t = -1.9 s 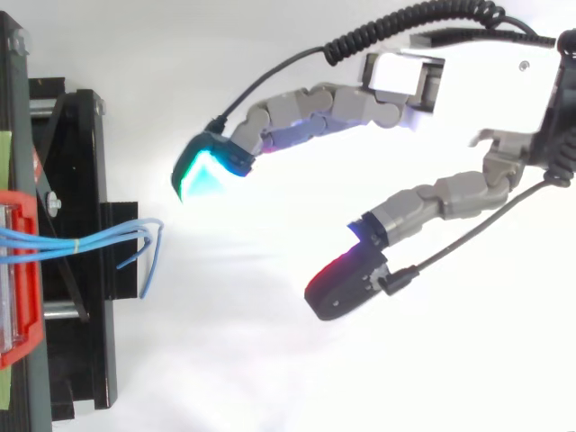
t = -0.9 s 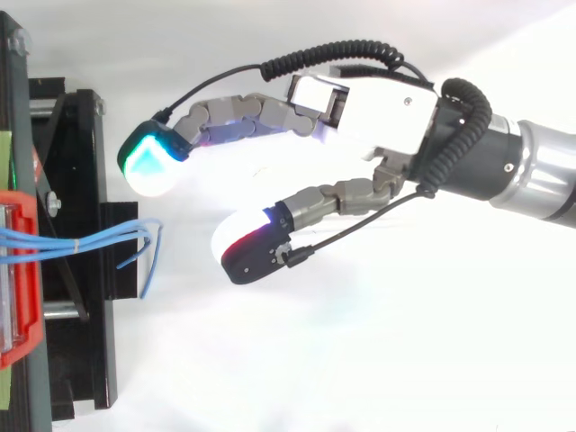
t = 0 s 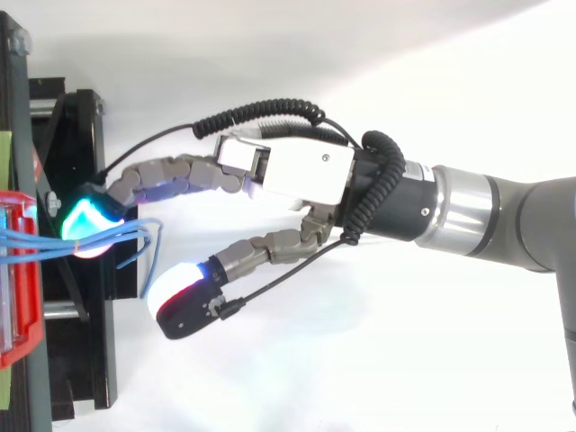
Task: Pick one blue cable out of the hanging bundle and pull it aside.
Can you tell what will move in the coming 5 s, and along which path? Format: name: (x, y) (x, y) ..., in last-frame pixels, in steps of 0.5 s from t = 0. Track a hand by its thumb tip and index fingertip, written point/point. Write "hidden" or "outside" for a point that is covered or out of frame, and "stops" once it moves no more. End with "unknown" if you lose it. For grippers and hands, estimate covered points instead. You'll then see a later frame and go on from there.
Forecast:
blue cable with yellow band: (86, 243) (86, 243) (87, 243) (88, 245) (89, 249) (90, 254) (92, 255) (95, 253) (101, 247) (106, 240) (113, 235)
plain blue cable: (83, 245) (83, 245) (84, 246) (85, 248) (89, 254) (93, 261) (94, 261) (96, 260) (100, 253) (104, 246) (108, 242)
plain blue cable: (88, 241) (88, 241) (89, 241) (90, 242) (91, 247) (92, 252) (93, 253) (95, 252) (100, 245) (105, 239) (110, 235)
robot hand with glowing fingertips: (157, 317)/(85, 253) (158, 321)/(88, 263) (149, 325)/(76, 273) (141, 325)/(70, 274) (137, 333)/(77, 287) (134, 341)/(84, 299) (126, 322)/(87, 303) (119, 300)/(89, 303) (121, 295)/(94, 293) (122, 289)/(99, 283) (128, 288)/(104, 278)

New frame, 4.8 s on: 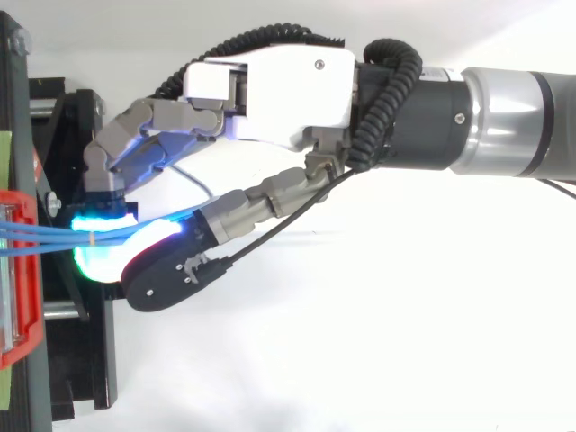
blue cable with yellow band: (110, 236) (118, 233) (121, 225) (121, 213) (121, 202) (124, 192) (127, 184) (131, 175) (130, 175) (137, 172) (137, 170)
plain blue cable: (106, 242) (111, 242) (112, 238) (111, 231) (110, 224) (110, 218) (111, 213) (112, 207) stops
plain blue cable: (108, 235) (112, 235) (113, 230) (113, 222) (113, 214) (113, 207) (114, 200) (115, 193) stops
robot hand with glowing fingertips: (123, 286)/(102, 277) (136, 291)/(107, 279) (140, 287)/(108, 276) (138, 278)/(106, 269) (136, 268)/(104, 263) (132, 253)/(105, 255) (127, 236)/(110, 247) (122, 219)/(114, 239) (128, 233)/(119, 237) (142, 247)/(119, 236) (138, 242)/(119, 235)

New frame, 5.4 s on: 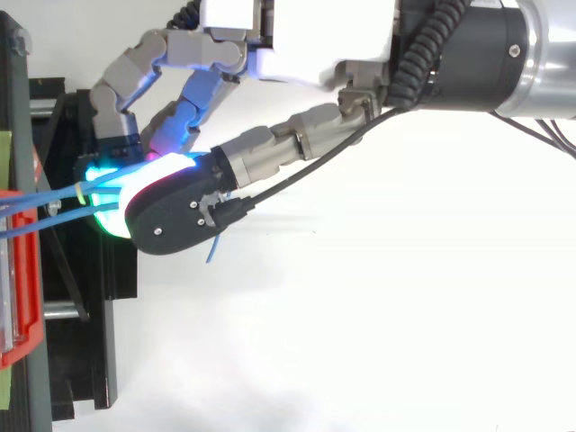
blue cable with yellow band: (128, 171) (134, 157) (137, 150) (127, 158) (136, 157) (137, 158) (139, 158) (151, 154) (146, 153) (141, 153) (132, 156)
plain blue cable: (112, 207) (115, 209) (119, 209) (119, 214) (118, 218) (118, 222) (112, 223) (104, 221) (98, 222) (93, 223) (90, 225)
plain blue cable: (115, 191) (119, 183) (120, 175) (118, 183) (120, 184) (118, 186) (116, 189) (114, 191) (111, 194) (107, 199) (100, 207)
robot hand with glowing fingertips: (125, 229)/(121, 233) (152, 240)/(129, 221) (157, 229)/(133, 213) (140, 217)/(134, 217) (142, 213)/(134, 218) (136, 210)/(136, 218) (138, 216)/(137, 218) (146, 217)/(138, 217) (160, 232)/(141, 214) (167, 238)/(144, 212) (140, 205)/(142, 210)

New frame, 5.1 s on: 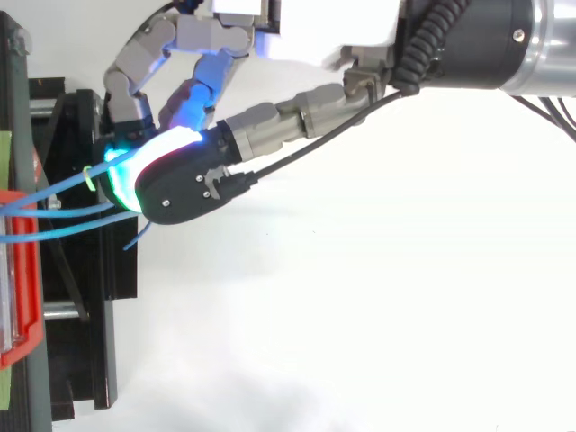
blue cable with yellow band: (131, 157) (153, 155) (134, 164) (129, 165) (116, 179) (125, 187) (128, 202) (125, 225) stops
plain blue cable: (90, 225) (92, 226) (89, 227) (89, 228) (89, 227) (89, 227) (89, 228) (87, 247) (85, 240) stops
plain blue cable: (99, 209) (101, 227) (89, 221) stops
robot hand with glowing fingertips: (135, 198)/(141, 210) (159, 220)/(146, 210) (154, 192)/(142, 204) (153, 161)/(146, 176) (154, 131)/(158, 159) (157, 168)/(159, 185) (151, 214)/(149, 216) (145, 268)/(139, 250) (150, 283)/(147, 260) (155, 278)/(157, 257) (161, 272)/(167, 253)

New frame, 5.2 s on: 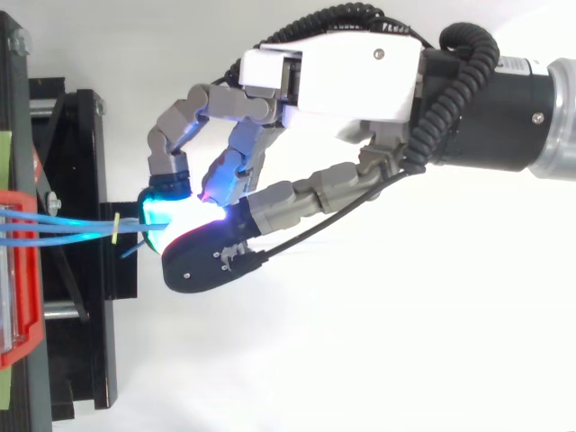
blue cable with yellow band: (128, 228) (129, 223) (132, 226) (135, 231) (137, 233) (139, 236) (144, 246) (146, 255) (146, 258) stops
plain blue cable: (85, 238) (85, 240) (85, 244) (85, 246) (85, 246) (84, 249) (81, 269) (79, 281) stops
robot hand with glowing fingertips: (163, 269)/(171, 251) (167, 258)/(174, 246) (178, 254)/(179, 249) (188, 258)/(184, 255) (196, 263)/(190, 258) (206, 270)/(195, 263) (228, 284)/(212, 276) (239, 297)/(221, 287) (239, 304)/(222, 294) (239, 307)/(222, 297) (239, 311)/(222, 301)

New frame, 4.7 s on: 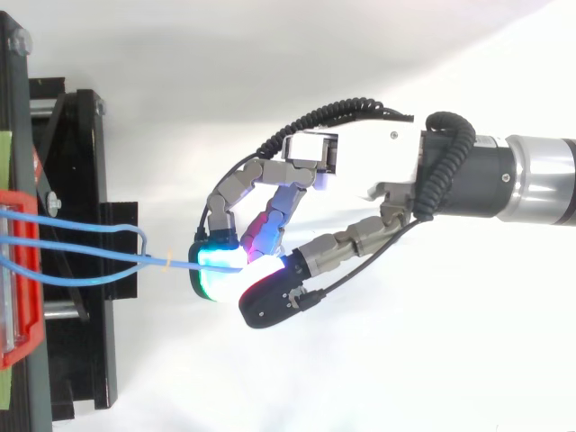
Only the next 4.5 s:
blue cable with yellow band: (146, 260) (146, 263) (146, 267) (146, 270) (146, 271) stops
robot hand with glowing fingertips: (239, 307)/(222, 297) (239, 313)/(221, 303) (240, 320)/(222, 309) (240, 325)/(222, 314) (240, 327)/(222, 316) (240, 328)/(222, 318) (240, 328)/(222, 318) (240, 328)/(222, 318) (240, 330)/(222, 320) (240, 332)/(222, 324)

